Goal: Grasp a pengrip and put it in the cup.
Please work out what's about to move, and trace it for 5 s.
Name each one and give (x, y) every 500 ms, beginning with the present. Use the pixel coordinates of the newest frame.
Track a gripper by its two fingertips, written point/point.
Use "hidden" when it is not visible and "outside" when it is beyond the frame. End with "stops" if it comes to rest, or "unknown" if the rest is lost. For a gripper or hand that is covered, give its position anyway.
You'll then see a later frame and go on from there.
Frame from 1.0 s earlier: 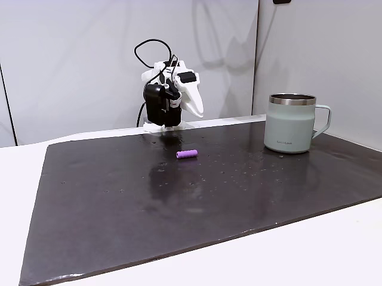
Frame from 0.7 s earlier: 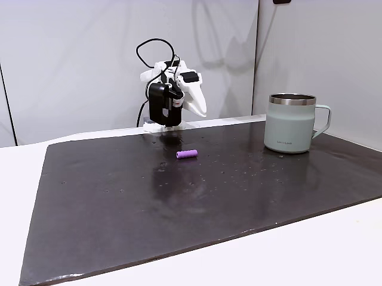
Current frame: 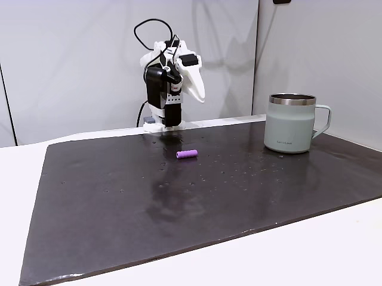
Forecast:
purple pen grip: (187, 154) (187, 154) (187, 154) (187, 154) (188, 155) (187, 143) (210, 122) (239, 98) (268, 74) hidden hidden
white robot gripper: (204, 98)/(203, 102) (190, 82)/(188, 92) (183, 114)/(178, 117) (185, 151)/(179, 146) (191, 159)/(183, 152) (189, 145)/(185, 142) (212, 121)/(208, 120) (241, 97)/(236, 97) (271, 72)/(264, 73) (297, 61)/(277, 71) (316, 55)/(284, 74)

